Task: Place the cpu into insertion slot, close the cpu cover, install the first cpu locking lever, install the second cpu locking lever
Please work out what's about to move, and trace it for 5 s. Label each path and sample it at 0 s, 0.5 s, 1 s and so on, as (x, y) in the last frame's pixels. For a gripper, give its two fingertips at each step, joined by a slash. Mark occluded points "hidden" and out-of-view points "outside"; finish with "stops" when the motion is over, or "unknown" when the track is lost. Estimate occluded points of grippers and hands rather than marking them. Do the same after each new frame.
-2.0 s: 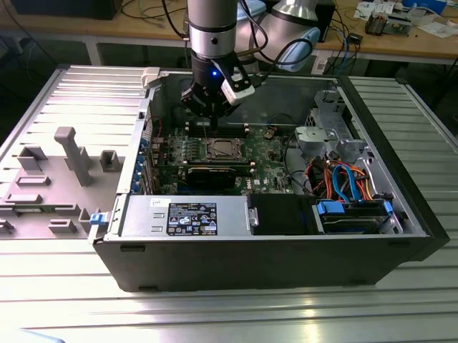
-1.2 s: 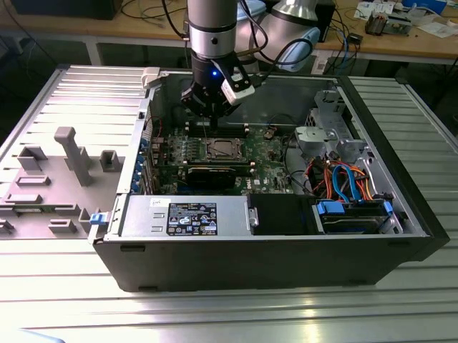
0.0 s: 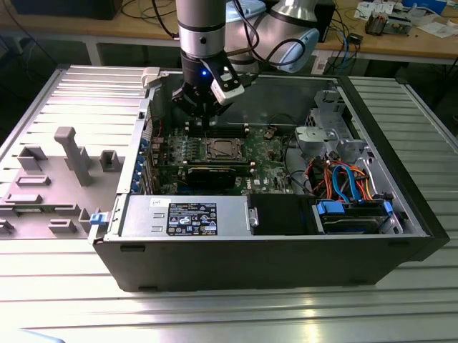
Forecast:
metal CPU locking lever: (205, 130) (205, 130) (205, 130) (205, 130) (205, 130) (205, 130) (205, 130) (206, 130) (211, 131) (215, 131) (220, 131)
gripper: (206, 129)/(206, 129) (206, 129)/(206, 129) (206, 129)/(206, 129) (205, 129)/(204, 129) (199, 128)/(199, 128) (198, 128)/(197, 128) (195, 127)/(195, 127) (195, 124)/(194, 124) (196, 122)/(196, 122) (210, 122)/(209, 122) (210, 122)/(210, 122)

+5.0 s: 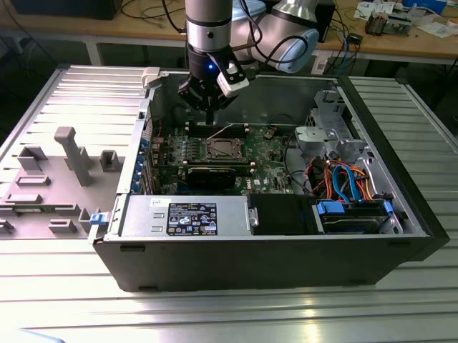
gripper: (210, 122)/(210, 122) (211, 122)/(210, 122) (211, 122)/(211, 122) (212, 122)/(211, 122) (212, 122)/(212, 122) (213, 122)/(213, 122) (213, 122)/(213, 122) (214, 120)/(213, 120) (217, 123)/(217, 123) (220, 126)/(219, 126) (221, 127)/(220, 127)

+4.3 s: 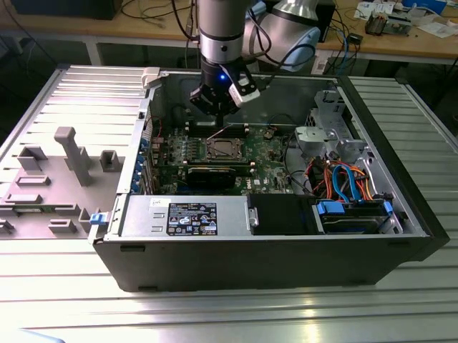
gripper: (219, 125)/(219, 125) (220, 127)/(220, 127) (221, 128)/(221, 128) (223, 130)/(223, 130) (225, 131)/(225, 131) (228, 133)/(227, 133) (229, 134)/(229, 134) stops

